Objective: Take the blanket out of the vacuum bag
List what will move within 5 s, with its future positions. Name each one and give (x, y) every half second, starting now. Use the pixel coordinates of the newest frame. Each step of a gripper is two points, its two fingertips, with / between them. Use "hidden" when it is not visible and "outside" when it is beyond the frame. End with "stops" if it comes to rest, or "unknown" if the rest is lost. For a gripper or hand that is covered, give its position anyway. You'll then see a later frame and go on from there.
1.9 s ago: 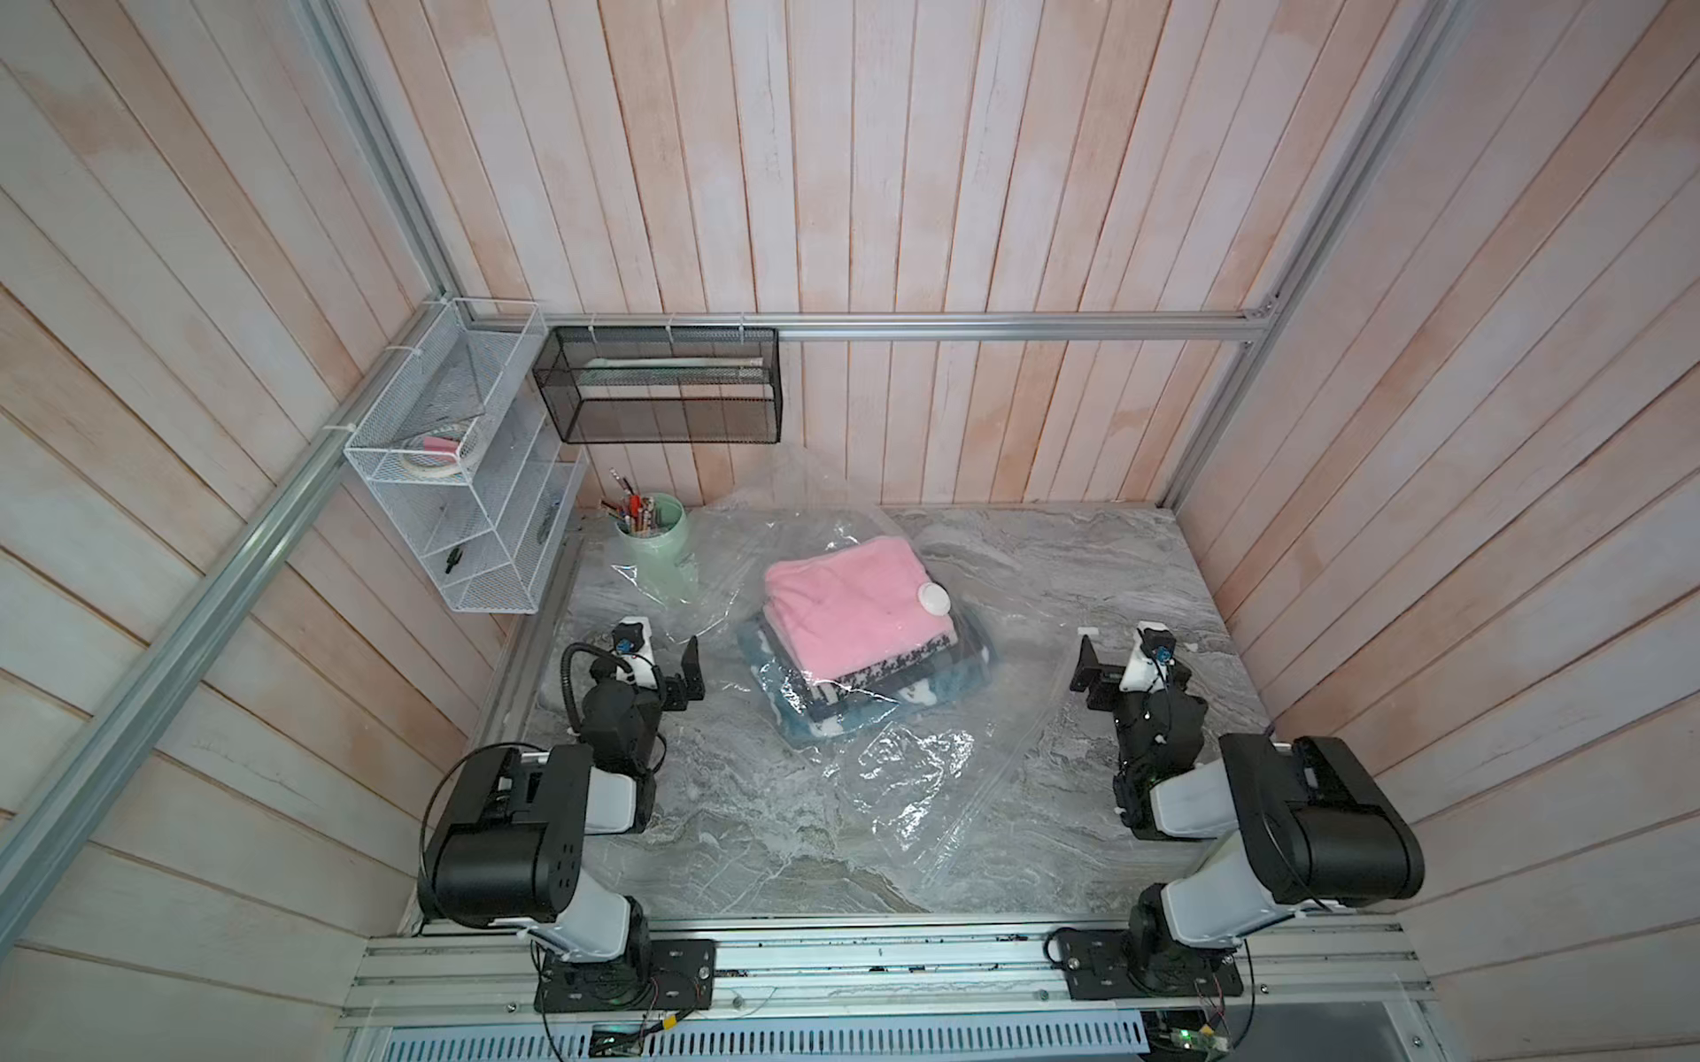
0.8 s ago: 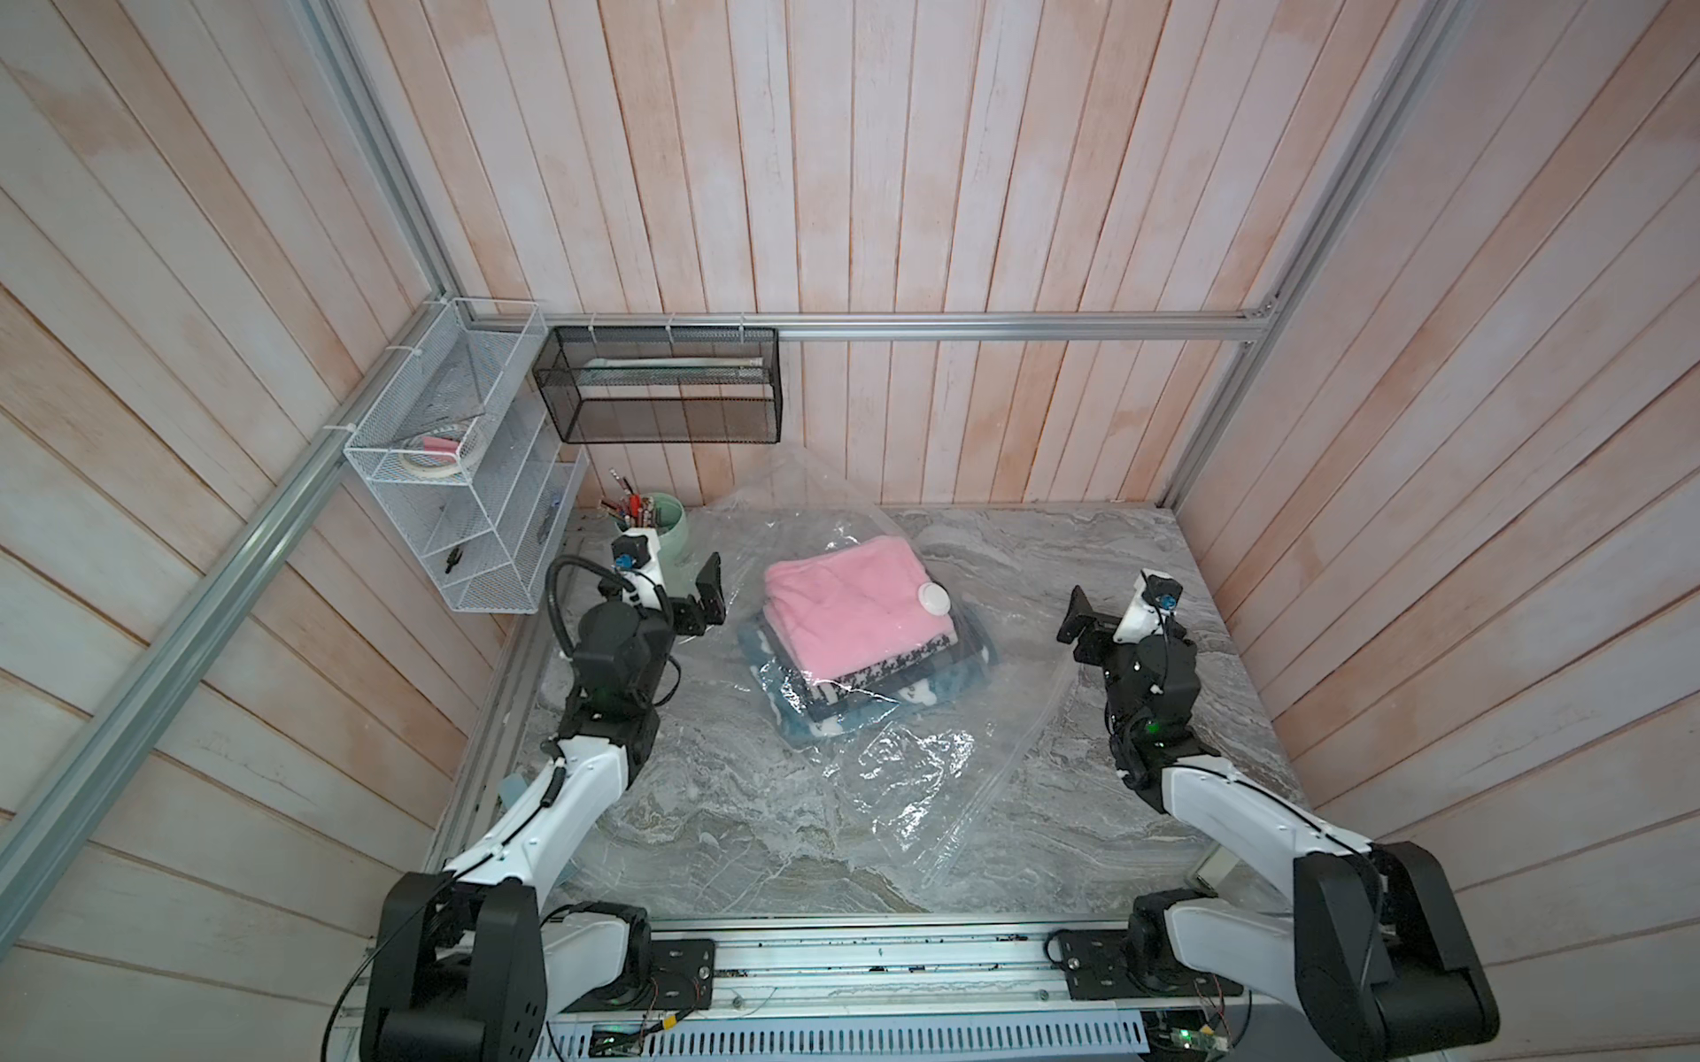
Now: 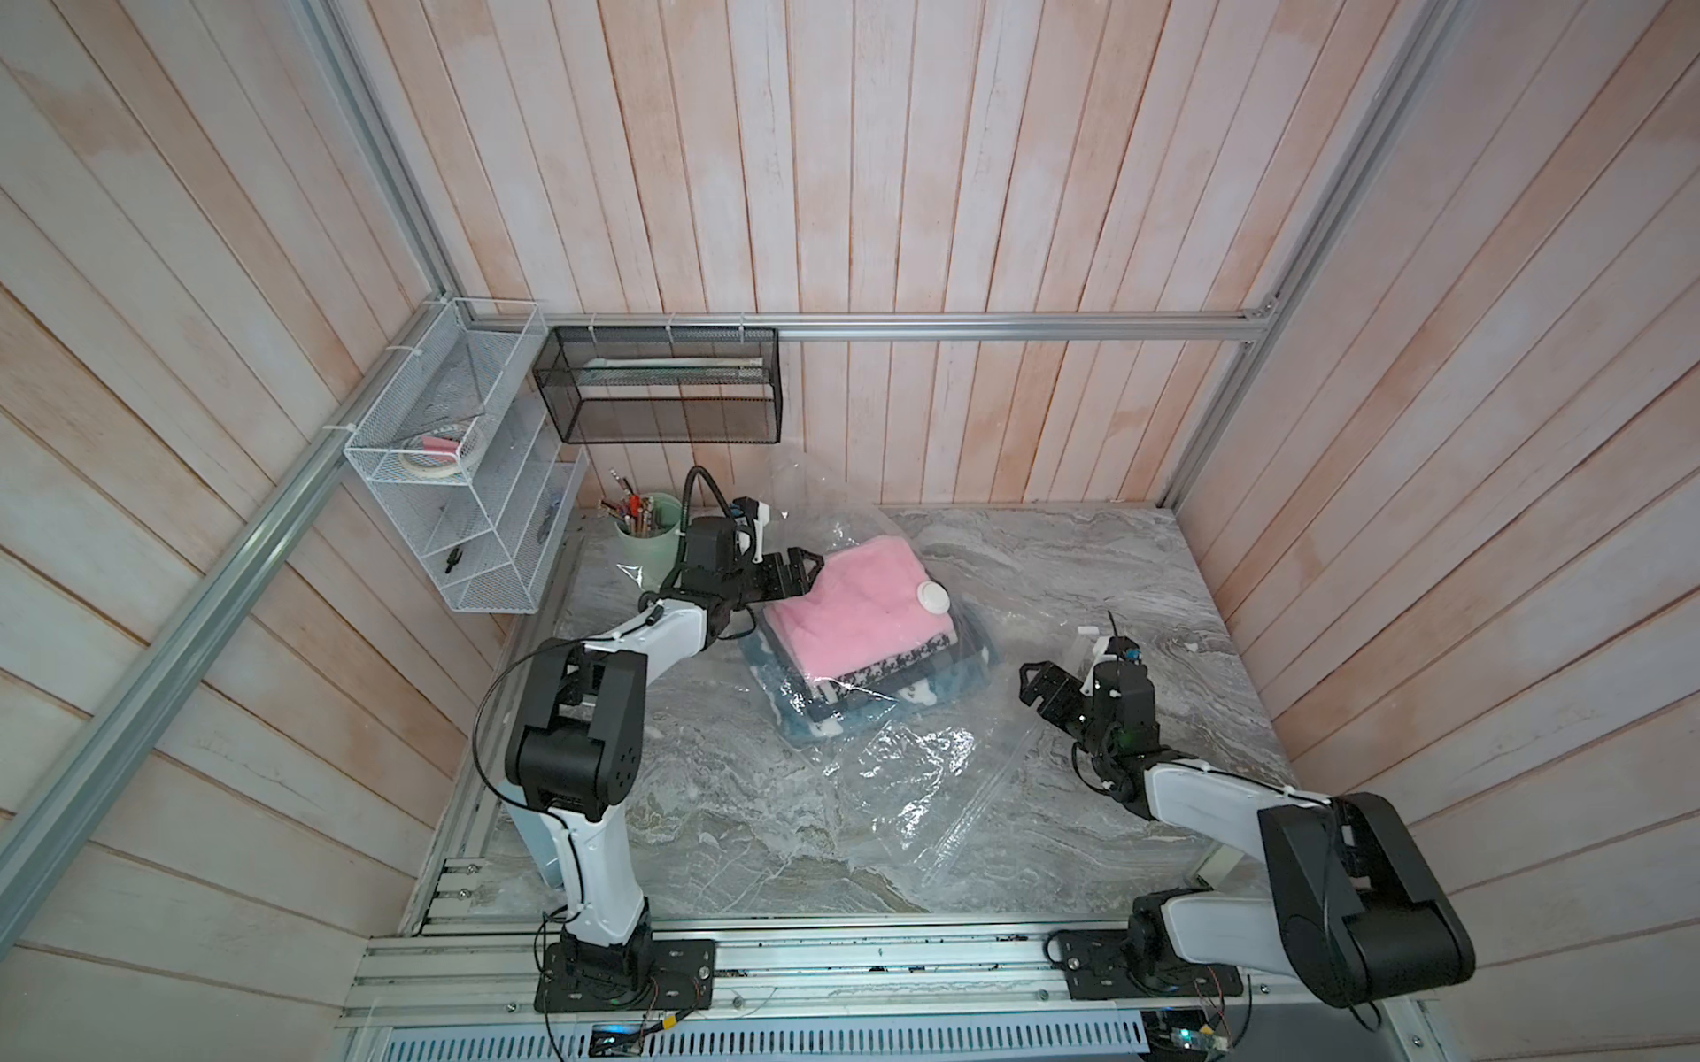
pink folded blanket: (855, 608) (858, 619) (835, 636) (812, 653) (793, 666) stops
black and white houndstooth blanket: (861, 640) (866, 648) (843, 662) (820, 676) (802, 688) hidden hidden hidden hidden hidden (793, 696)
clear plastic vacuum bag: (858, 664) (863, 672) (832, 681) (801, 691) (774, 698) (769, 697) (765, 696) (765, 696) (764, 694) (756, 689) (752, 685)
blue patterned blanket: (866, 661) (871, 666) (849, 683) (828, 699) (809, 712) stops
green pen cup: (651, 539) (653, 544) (635, 544) (617, 544) (603, 544) stops
robot's left gripper: (779, 568)/(822, 561) (801, 597)/(801, 596) (771, 661)/(771, 661) (698, 661)/(699, 661) (730, 608)/(770, 605) (939, 616)/(982, 630) (982, 620)/(1026, 637) (966, 646)/(1005, 667) (965, 637)/(980, 646) (930, 611)/(930, 611) (892, 604)/(892, 604)
robot's right gripper: (1025, 668)/(1068, 697) (1016, 673)/(1017, 673) (967, 626)/(967, 626) (897, 595)/(899, 596) (966, 577)/(985, 579) (1112, 644)/(1131, 660) (1106, 641)/(1123, 657) (1098, 641)/(1114, 656) (1092, 642)/(1106, 656) (1029, 646)/(1038, 653) (929, 641)/(929, 647)

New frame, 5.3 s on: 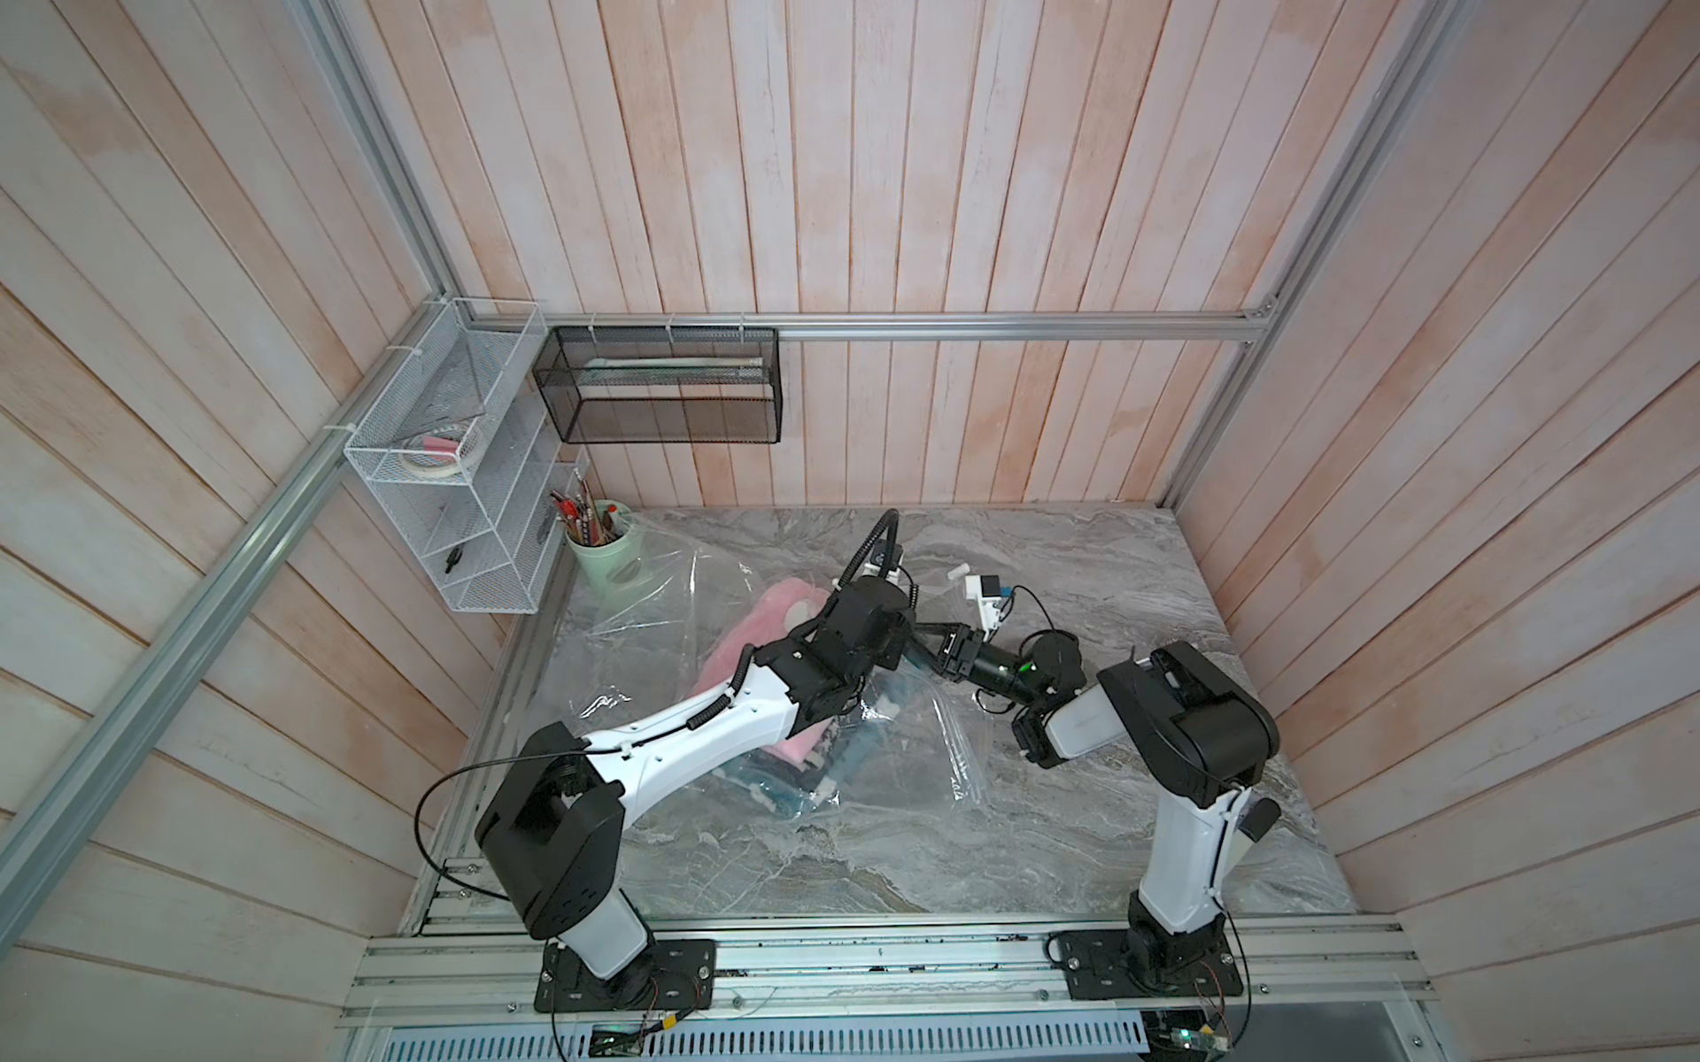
pink folded blanket: (784, 672) (784, 674) (778, 674) (772, 674) (811, 685) (844, 695) (847, 701) (845, 704) (914, 674) (983, 645) (1050, 623)
small white slider clip: (956, 571) (943, 580) hidden hidden hidden (914, 574) stops
robot's left gripper: (880, 604)/(880, 604) (866, 594)/(866, 594) (866, 592)/(866, 592) (865, 596)/(865, 596) (844, 589)/(844, 589) (833, 583)/(833, 583) (833, 583)/(833, 583) (832, 584)/(832, 584) (828, 588)/(828, 588) stops
robot's right gripper: (901, 628)/(900, 631) (876, 637)/(879, 640) (858, 634)/(867, 639) (839, 641)/(839, 641) (856, 620)/(856, 620) (913, 659)/(919, 661) (905, 659)/(918, 665) (887, 677)/(889, 677) (917, 644)/(918, 644) (1025, 596)/(1025, 596) (1109, 599)/(1110, 600)

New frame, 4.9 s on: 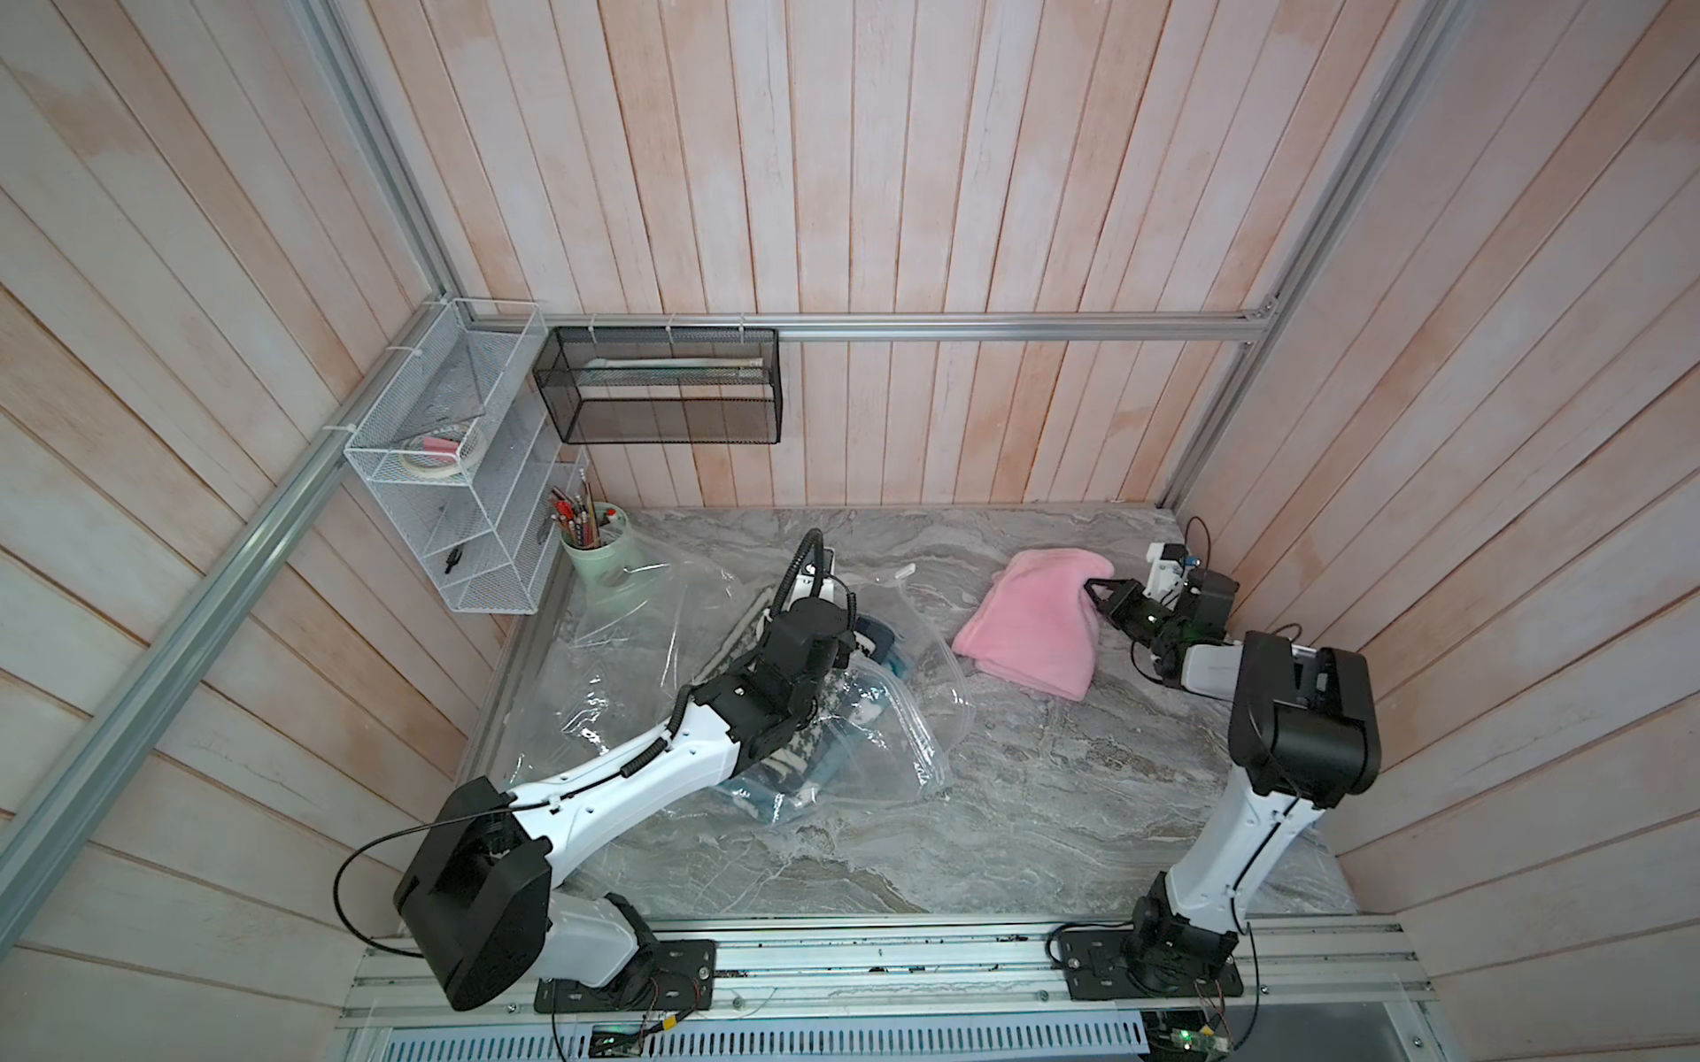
pink folded blanket: (1039, 621) (1094, 628) (1084, 635) (1069, 633) (1084, 602) (1099, 583) stops
small white slider clip: (903, 571) (908, 569) (908, 568) (908, 570) (907, 582) (914, 591) (922, 596) (927, 604) (930, 609) (932, 613) hidden
robot's left gripper: (820, 593)/(820, 593) (821, 592)/(821, 592) (828, 594)/(828, 594) (827, 596)/(827, 596) (820, 592)/(820, 592) (830, 601)/(830, 601) (851, 606)/(851, 606) (859, 609)/(859, 609) stops
robot's right gripper: (1086, 582)/(1086, 583) (1164, 644)/(1165, 645) (1099, 560)/(1129, 570) (1059, 637)/(1091, 642) (1075, 590)/(1103, 599) (1098, 576)/(1127, 584) (1046, 598)/(1076, 604) (971, 665)/(994, 668) (914, 671)/(932, 672) (883, 688)/(899, 693) (862, 672)/(876, 677)

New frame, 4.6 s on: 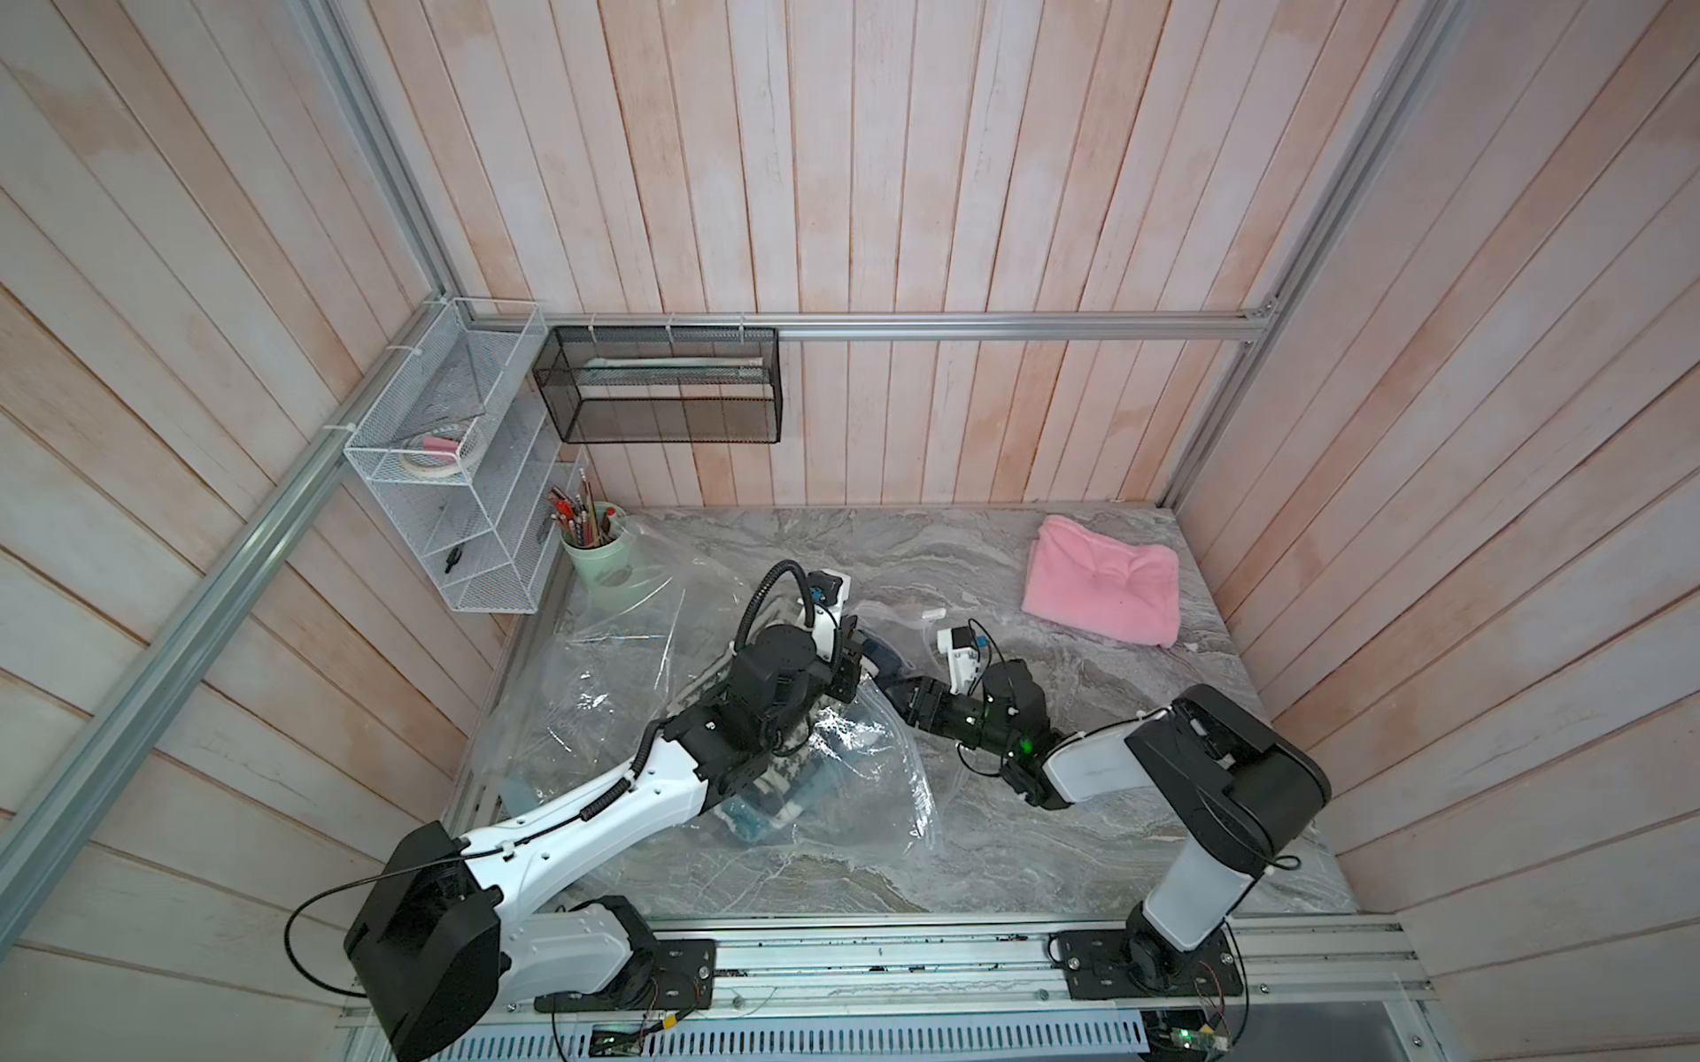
black and white houndstooth blanket: (776, 709) (774, 709) (773, 709) (768, 707) (759, 704) (761, 704) (765, 704) (804, 706) (843, 709) (882, 712) (880, 712)
small white slider clip: (932, 613) hidden hidden hidden hidden hidden hidden hidden hidden (890, 584) (890, 589)
robot's right gripper: (877, 687)/(892, 693) (860, 672)/(874, 677) (847, 671)/(862, 675) (834, 661)/(848, 665) (815, 661)/(824, 663) (808, 668)/(808, 668) (807, 652)/(807, 652) (846, 665)/(847, 665) (910, 649)/(911, 649) (961, 686)/(962, 686) (941, 690)/(949, 692)

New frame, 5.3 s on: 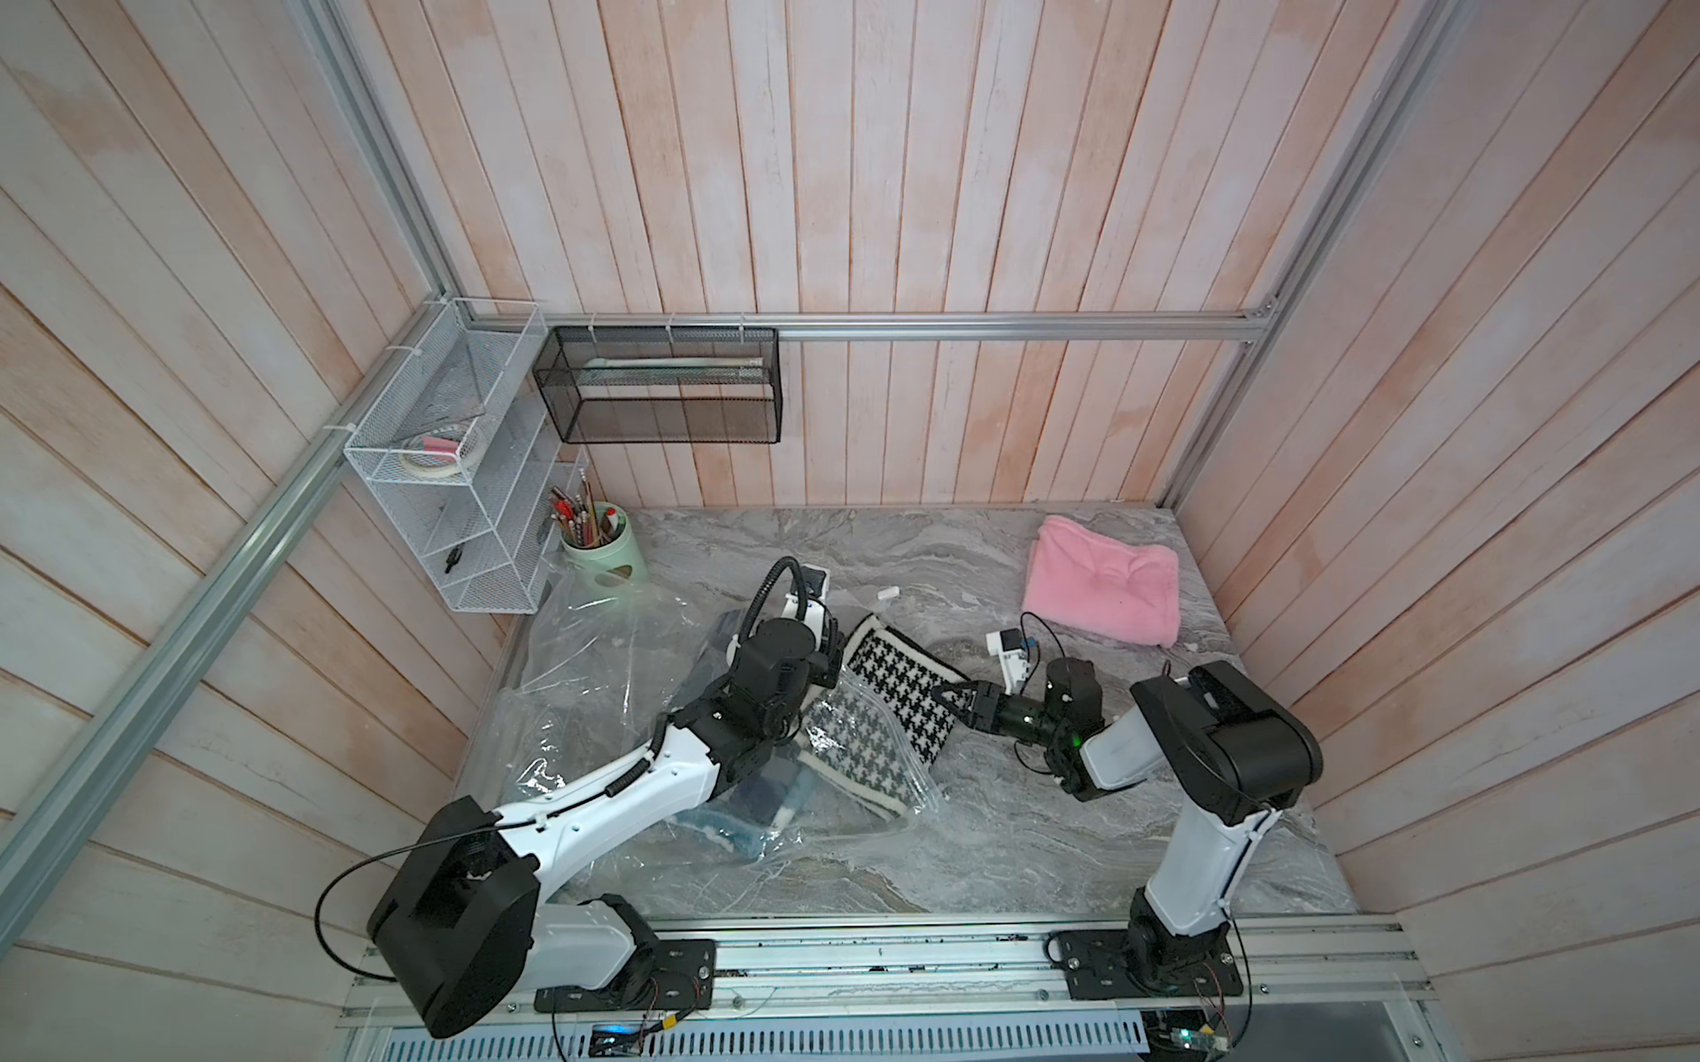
black and white houndstooth blanket: (877, 712) (871, 706) (894, 690) (948, 649) (965, 608) (959, 544) (989, 525) (1021, 520) (1053, 518) (1072, 523) (1092, 551)
robot's right gripper: (932, 692)/(941, 695) (922, 676)/(922, 676) (933, 641)/(933, 641) (998, 603)/(999, 603) (1013, 564)/(1015, 565) (998, 502)/(999, 503) (1012, 489)/(1012, 490) (1050, 483)/(1051, 484) (1077, 481)/(1079, 482) (1098, 489)/(1099, 490) (1128, 542)/(1129, 543)

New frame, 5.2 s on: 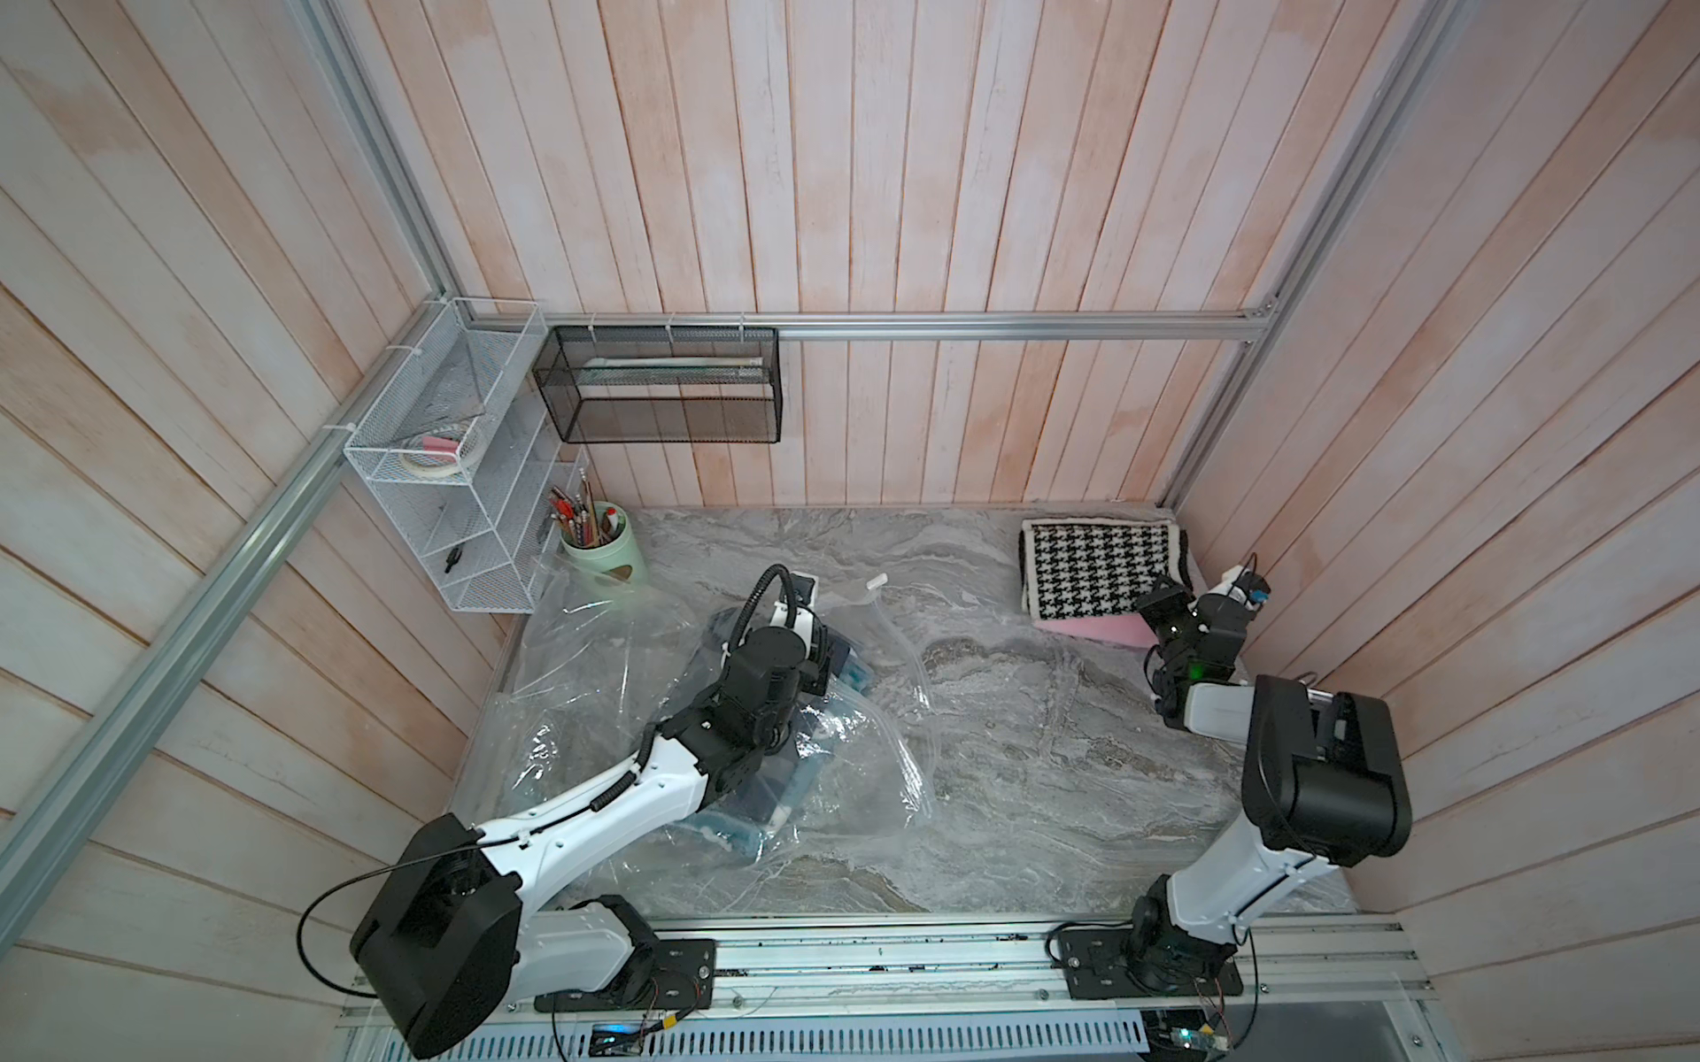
black and white houndstooth blanket: (1102, 568) (1110, 578) (1105, 579) (1105, 579) (1105, 579) (1105, 579) (1105, 574) (1107, 542) (1116, 508) (1124, 526) (1124, 558)
robot's right gripper: (1161, 579)/(1162, 580) (1161, 598)/(1166, 611) (1182, 568)/(1203, 596) (1137, 596)/(1160, 621) (1083, 604)/(1099, 630) (1083, 612)/(1095, 639) (1107, 605)/(1111, 619) (1109, 560)/(1109, 561) (1123, 492)/(1124, 493) (1146, 526)/(1147, 527) (1120, 598)/(1120, 599)

